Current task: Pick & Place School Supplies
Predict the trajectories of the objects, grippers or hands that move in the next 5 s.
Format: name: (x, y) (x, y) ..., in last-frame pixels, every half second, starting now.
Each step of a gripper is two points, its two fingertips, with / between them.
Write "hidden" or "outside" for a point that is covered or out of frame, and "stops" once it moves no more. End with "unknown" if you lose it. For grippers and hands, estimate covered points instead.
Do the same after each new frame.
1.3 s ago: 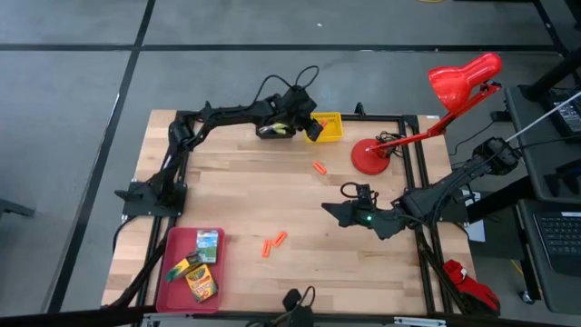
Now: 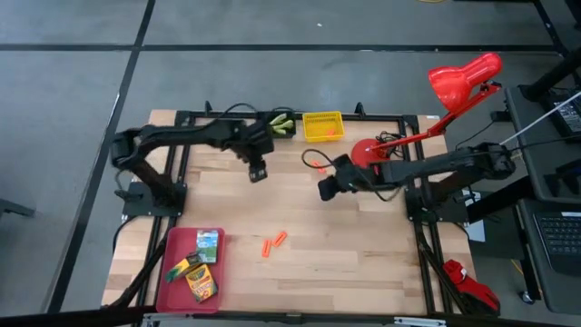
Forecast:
orange eraser: (320, 167) hidden hidden hidden hidden hidden hidden hidden hidden hidden (314, 134)
robot's left gripper: (262, 159)/(265, 167) (254, 162)/(258, 170) (254, 165)/(259, 173) (253, 169)/(258, 177) (250, 172)/(255, 180) (250, 176)/(256, 184) (278, 199)/(283, 207) (282, 214)/(288, 222) (281, 231)/(287, 239) (279, 233)/(284, 239) (280, 232)/(280, 232)
robot's right gripper: (321, 183)/(324, 182) (319, 173)/(327, 168) (319, 174)/(327, 169) (321, 172)/(327, 169) (319, 155)/(322, 154) (327, 123)/(330, 122) (323, 127)/(327, 125) (318, 131)/(324, 127) (317, 132)/(324, 127) (315, 135)/(321, 131) (309, 151)/(314, 145)

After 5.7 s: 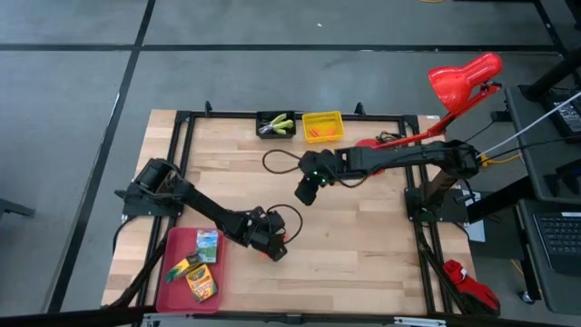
orange eraser: (281, 239) (281, 239) (282, 239) (283, 238) hidden hidden hidden hidden (326, 121) stops
robot's left gripper: (276, 229)/(281, 238) (281, 231)/(285, 241) (282, 233)/(287, 243) (278, 236)/(281, 241) (281, 230)/(283, 234) (283, 189)/(285, 192) (292, 141)/(294, 144) (316, 117)/(318, 120) (326, 112)/(329, 115) (322, 120)/(327, 126) (266, 202)/(265, 208)
robot's right gripper: (300, 183)/(305, 176) (303, 181)/(309, 173) (303, 188)/(308, 180) (302, 188)/(307, 180) (300, 187)/(305, 179) (314, 181)/(320, 173) (339, 169)/(346, 162) stops

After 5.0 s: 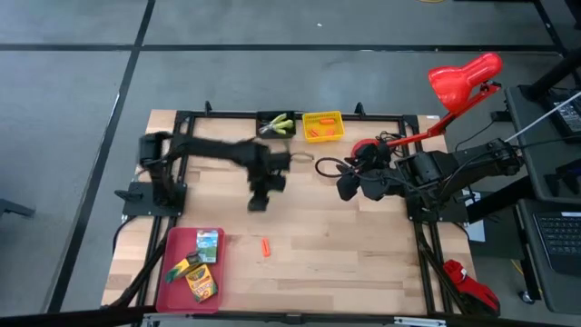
robot's left gripper: (266, 202)/(265, 208) (264, 229)/(263, 237) (265, 237)/(264, 243) (261, 238)/(261, 243) (263, 241)/(262, 245) (264, 242)/(263, 244) (266, 240)/(266, 240) (265, 238)/(264, 243) (262, 242)/(261, 248) stops
robot's right gripper: (338, 167)/(345, 160) (331, 173)/(338, 165) (332, 184)/(339, 175) (333, 188)/(340, 180) (334, 187)/(340, 178) (334, 185)/(340, 177) (334, 185)/(340, 177) (334, 184)/(338, 178) (333, 177)/(337, 172) stops

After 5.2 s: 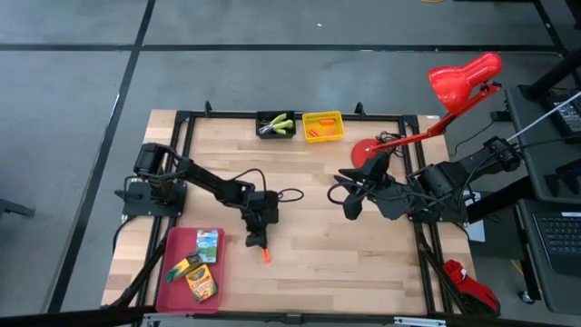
robot's left gripper: (262, 248)/(262, 251) (259, 248)/(259, 248) (272, 214)/(272, 217) (244, 213)/(243, 216) (238, 219)/(238, 222) (231, 215)/(231, 217) (227, 210)/(227, 210) stops
robot's right gripper: (335, 177)/(339, 171) (334, 176)/(338, 171) (314, 210)/(315, 204) (290, 247)/(290, 243) (270, 261)/(271, 256) (266, 268)/(266, 263) (266, 262)/(267, 257) (273, 252)/(274, 247) (273, 247)/(275, 243) (262, 249)/(264, 244) (262, 258)/(264, 253)

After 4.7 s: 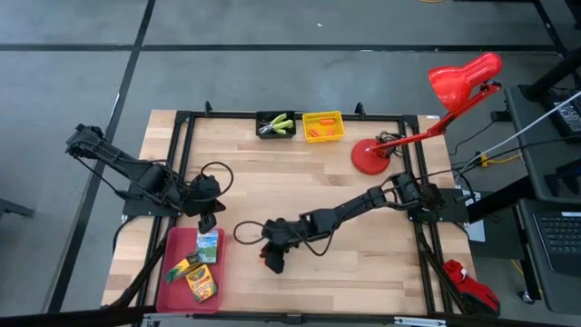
robot's right gripper: (261, 256)/(263, 251) (264, 258)/(265, 253) (264, 262)/(266, 258) (272, 258)/(274, 254) (275, 252)/(278, 248) (265, 251)/(268, 247) (262, 257)/(264, 253) (266, 259)/(268, 255) (270, 258)/(272, 254) (265, 263)/(267, 260) (266, 261)/(268, 257)

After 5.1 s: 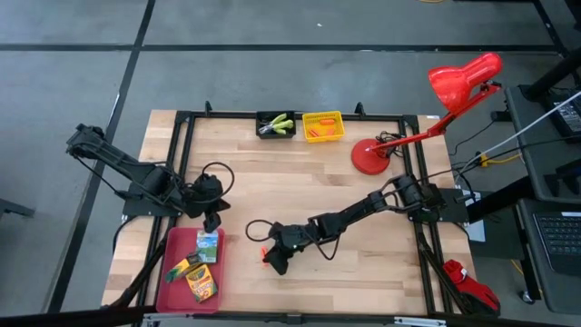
orange eraser: (265, 257) (265, 257) (265, 257) (265, 257) (267, 255) (278, 246) (284, 235) (291, 225) hidden hidden hidden
robot's left gripper: (230, 207)/(230, 207) (246, 231)/(246, 231) (250, 254)/(251, 257) (256, 244)/(258, 249) (259, 264)/(260, 267) (282, 245)/(283, 247) (302, 212)/(303, 213) (284, 219)/(286, 224) (290, 215)/(296, 221) (293, 221)/(299, 227) (295, 221)/(296, 222)
robot's right gripper: (267, 262)/(269, 258) (277, 265)/(279, 261) (314, 270)/(316, 266) (302, 291)/(304, 286) (295, 271)/(297, 267) (302, 265)/(304, 261) (309, 263)/(313, 259) (309, 253)/(312, 250) (316, 257)/(320, 253) (316, 257)/(320, 254) (319, 261)/(322, 258)

